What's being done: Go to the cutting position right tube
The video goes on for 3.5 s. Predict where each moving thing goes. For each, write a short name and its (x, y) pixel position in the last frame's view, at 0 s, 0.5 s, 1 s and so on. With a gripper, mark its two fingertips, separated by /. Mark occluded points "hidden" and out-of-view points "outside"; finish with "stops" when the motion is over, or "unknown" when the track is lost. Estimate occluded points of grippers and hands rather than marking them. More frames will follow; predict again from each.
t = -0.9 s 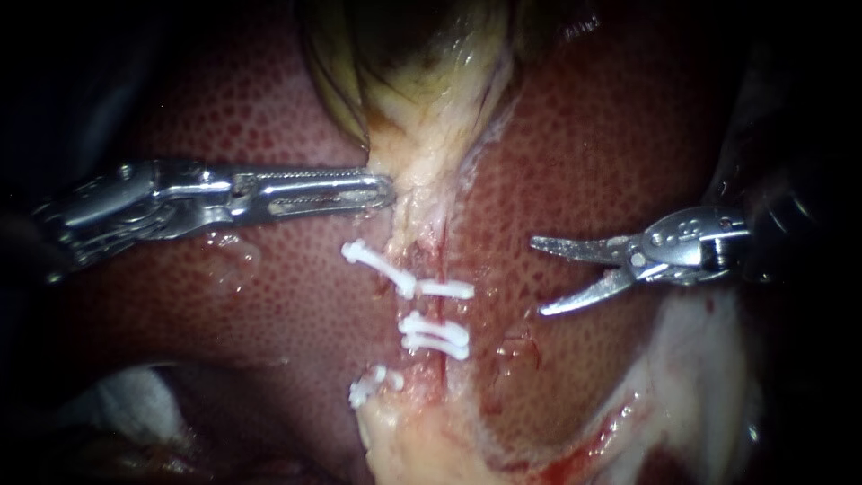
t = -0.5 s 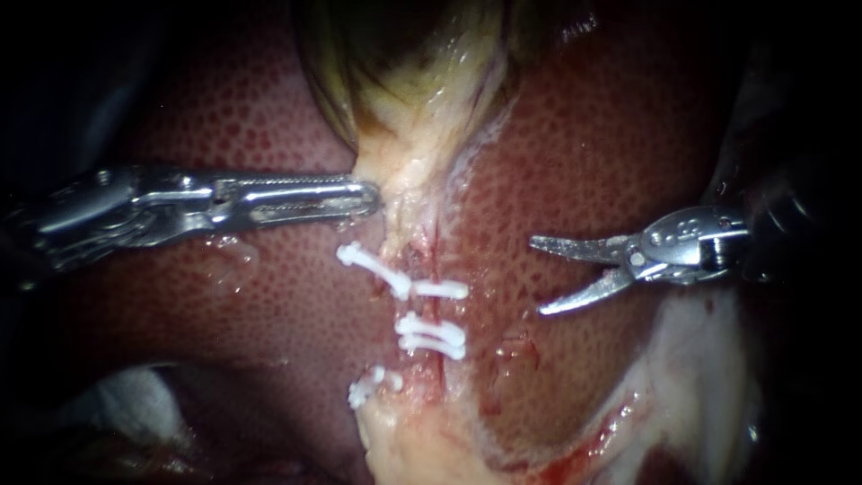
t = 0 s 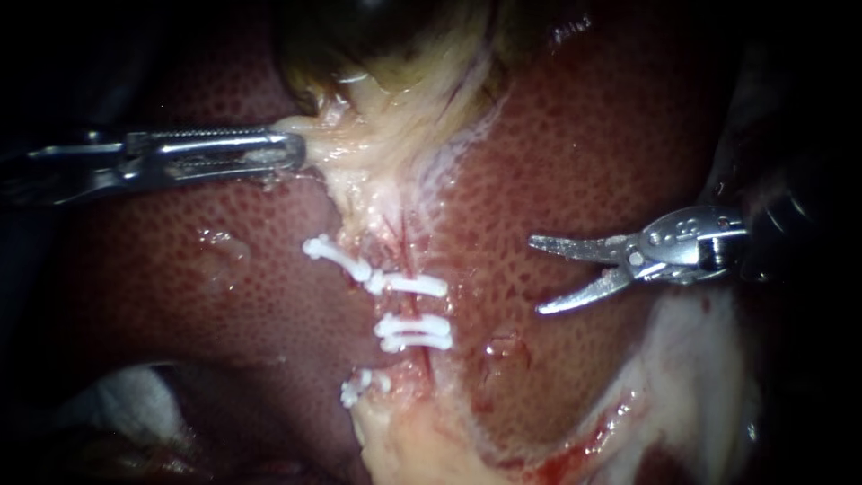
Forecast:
right gripper: (529, 240)/(537, 310) (490, 256)/(494, 322) (449, 272)/(449, 334) (412, 285)/(404, 344) (402, 294)/(384, 350) (396, 294)/(376, 349) (382, 295)/(355, 349) (373, 295)/(342, 349)

